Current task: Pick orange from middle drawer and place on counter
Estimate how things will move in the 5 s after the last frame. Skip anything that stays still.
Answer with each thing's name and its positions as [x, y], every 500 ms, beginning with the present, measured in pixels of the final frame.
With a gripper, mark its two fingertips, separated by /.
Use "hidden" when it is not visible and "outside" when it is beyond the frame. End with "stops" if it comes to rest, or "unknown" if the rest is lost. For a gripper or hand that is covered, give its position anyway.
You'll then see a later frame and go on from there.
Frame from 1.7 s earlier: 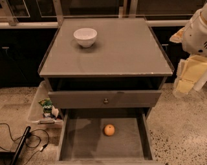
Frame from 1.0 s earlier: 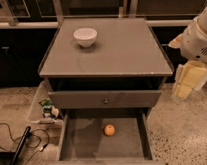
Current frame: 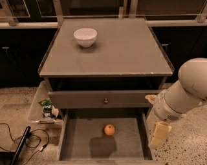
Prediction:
robot gripper: [145, 97]/[152, 147] [141, 102]/[146, 150] [136, 110]/[139, 154] [129, 120]/[130, 159] [127, 123]/[127, 160] [125, 121]/[122, 157] [123, 118]/[118, 152] [120, 116]/[115, 148] [116, 115]/[112, 146] [113, 115]/[110, 145] [110, 115]/[107, 145]

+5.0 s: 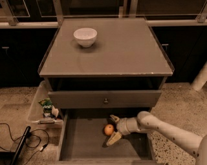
orange: [109, 130] [109, 130] [109, 131] [109, 130] [110, 129] [114, 124] [118, 119] [120, 115] [120, 112] [127, 97] [133, 86]
robot gripper: [110, 115]/[107, 145] [108, 120]/[106, 140] [105, 124]/[104, 135] [106, 123]/[105, 134] [107, 122]/[106, 133] [110, 117]/[109, 129] [113, 112]/[113, 125] [115, 108]/[114, 121] [114, 104]/[114, 120] [120, 88]/[121, 105] [125, 77]/[126, 95]

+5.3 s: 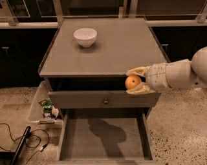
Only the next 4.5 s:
orange: [133, 83] [129, 70] [124, 56] [121, 47] [123, 47] [125, 48] [124, 49] stops
robot gripper: [126, 74]/[126, 92] [122, 61]/[123, 78] [117, 48]/[119, 64] [114, 39]/[116, 54] [117, 39]/[117, 54] [121, 40]/[118, 53] [121, 40]/[117, 52] stops

